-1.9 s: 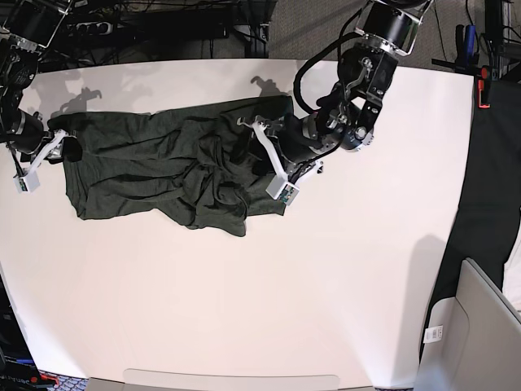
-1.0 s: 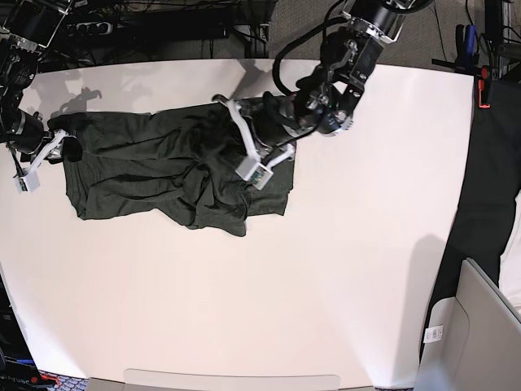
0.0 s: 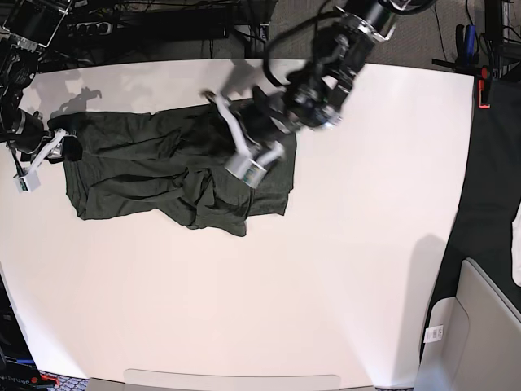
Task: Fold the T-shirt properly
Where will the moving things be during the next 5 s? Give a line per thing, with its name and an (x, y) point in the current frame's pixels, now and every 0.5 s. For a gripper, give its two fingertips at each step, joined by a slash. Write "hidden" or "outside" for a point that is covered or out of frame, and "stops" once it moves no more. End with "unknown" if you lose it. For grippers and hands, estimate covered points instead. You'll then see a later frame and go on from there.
robot's left gripper: (211, 152)/(204, 147) (260, 164)/(253, 160) (237, 160)/(230, 157) (173, 146)/(167, 141) (225, 179)/(218, 175) (239, 171)/(232, 167) (206, 193)/(199, 190) (160, 179)/(154, 174) (230, 194)/(223, 190) (196, 193)/(189, 191) (156, 186)/(149, 182)

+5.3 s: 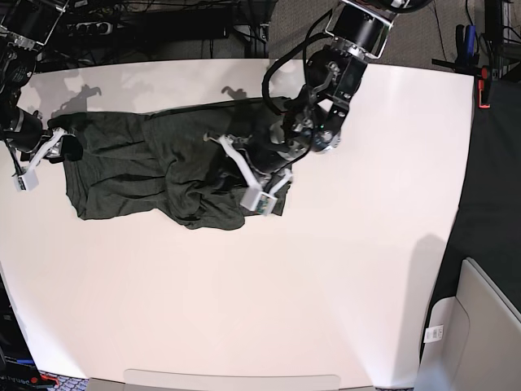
robot's left gripper: (216, 187)/(208, 184) (292, 171)/(275, 165) (308, 162)/(292, 159) (298, 158)/(283, 156) (274, 152)/(259, 148) (270, 155)/(262, 153) stops
robot's right gripper: (82, 150)/(67, 152) (81, 148)/(67, 150) (67, 150)/(52, 151) (61, 151)/(46, 153) (62, 152)/(47, 153) (53, 158)/(38, 159) (74, 176)/(52, 178) (81, 180)/(60, 179) (105, 184)/(86, 182) (91, 167)/(71, 168) (111, 176)/(91, 176)

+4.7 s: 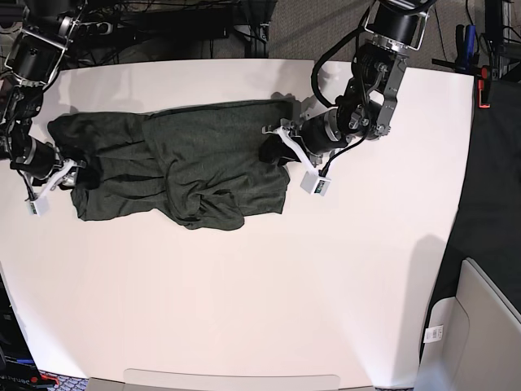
dark green T-shirt: (182, 163) (184, 163) (185, 163) (185, 163) (184, 162) (170, 159) (190, 161) (212, 161) (232, 160) (250, 159) (253, 161)
robot's left gripper: (270, 158)/(262, 156) (270, 158)/(262, 156) (270, 159)/(262, 157) (270, 158)/(262, 156) (264, 158)/(256, 156) (262, 155)/(254, 153) (268, 151)/(260, 149) (283, 148)/(276, 146) (284, 148)/(276, 146) (288, 152)/(281, 150) (307, 162)/(299, 161)
robot's right gripper: (102, 172)/(82, 173) (108, 165)/(87, 168) (108, 163)/(86, 165) (117, 165)/(104, 167) (109, 162)/(108, 163) (77, 170)/(75, 170) (147, 191)/(146, 191) (229, 189)/(228, 190) (261, 183)/(260, 184) (304, 164)/(302, 165) (273, 152)/(271, 154)

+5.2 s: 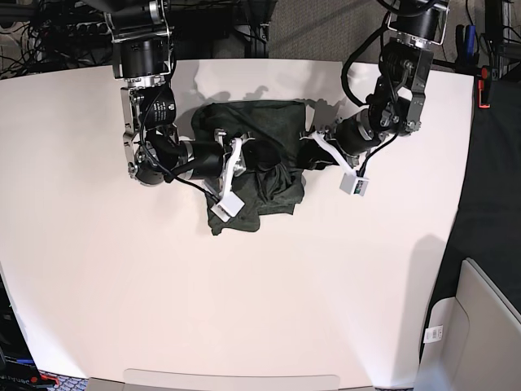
dark green T-shirt: (252, 161) (255, 160) (257, 161) (258, 162) (260, 163) (261, 163) (262, 162) (261, 162) (262, 162) (264, 160) (269, 158)
robot's left gripper: (308, 164)/(300, 163) (310, 166)/(303, 165) (319, 169)/(311, 168) (317, 168)/(309, 167) (317, 168)/(310, 167) (338, 179)/(330, 179) (341, 180)/(333, 179) (338, 179)/(329, 178) (305, 165)/(296, 163) (287, 134)/(279, 132) (306, 127)/(299, 125)
robot's right gripper: (277, 153)/(275, 155) (296, 158)/(289, 165) (212, 176)/(204, 181) (246, 157)/(243, 160) (297, 135)/(294, 139) (307, 112)/(304, 116) (303, 131)/(300, 135) (235, 172)/(231, 175) (252, 197)/(248, 200) (272, 186)/(268, 189) (251, 187)/(247, 191)

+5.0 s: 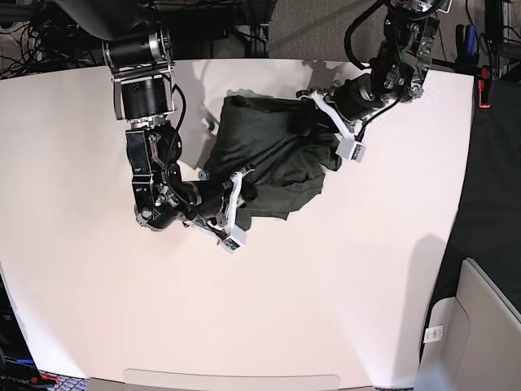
dark green T-shirt: (269, 158) (273, 152) (273, 150) (275, 149) (269, 151) (247, 171) (239, 180) (238, 182) (236, 184) (235, 185) (217, 194)
robot's left gripper: (306, 127)/(299, 125) (324, 127)/(316, 124) (297, 132)/(289, 128) (254, 106)/(246, 101) (261, 91)/(253, 87) (288, 115)/(281, 112) (296, 141)/(289, 137) (342, 146)/(335, 144) (367, 149)/(360, 148) (379, 154)/(372, 153) (378, 156)/(370, 155)
robot's right gripper: (251, 187)/(247, 191) (252, 195)/(248, 199) (291, 203)/(287, 207) (283, 199)/(283, 200) (262, 189)/(261, 190) (225, 192)/(224, 192) (200, 192)/(199, 193) (277, 182)/(276, 183) (316, 147)/(316, 148) (270, 147)/(269, 148) (225, 169)/(225, 170)

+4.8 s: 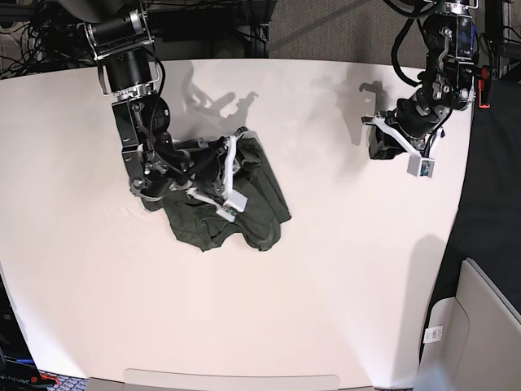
dark green T-shirt: (223, 191) (209, 198) (194, 205) (185, 209) (185, 209) (184, 209) (183, 209) (183, 209) (185, 209) (188, 210) (190, 211)
robot's left gripper: (379, 155)/(372, 154) (376, 151)/(369, 150) (364, 148)/(357, 147) (357, 148)/(350, 146) (359, 148)/(352, 147) (359, 149)/(352, 147) (360, 149)/(352, 148) (360, 150)/(352, 148) (372, 156)/(365, 155) (392, 145)/(384, 144) (411, 122)/(404, 122)
robot's right gripper: (251, 157)/(250, 158) (211, 178)/(211, 179) (191, 174)/(190, 175) (173, 173)/(172, 174) (216, 158)/(215, 159) (251, 165)/(250, 166) (220, 173)/(219, 174) (172, 167)/(172, 167) (205, 156)/(204, 157) (225, 166)/(224, 166) (231, 141)/(231, 142)

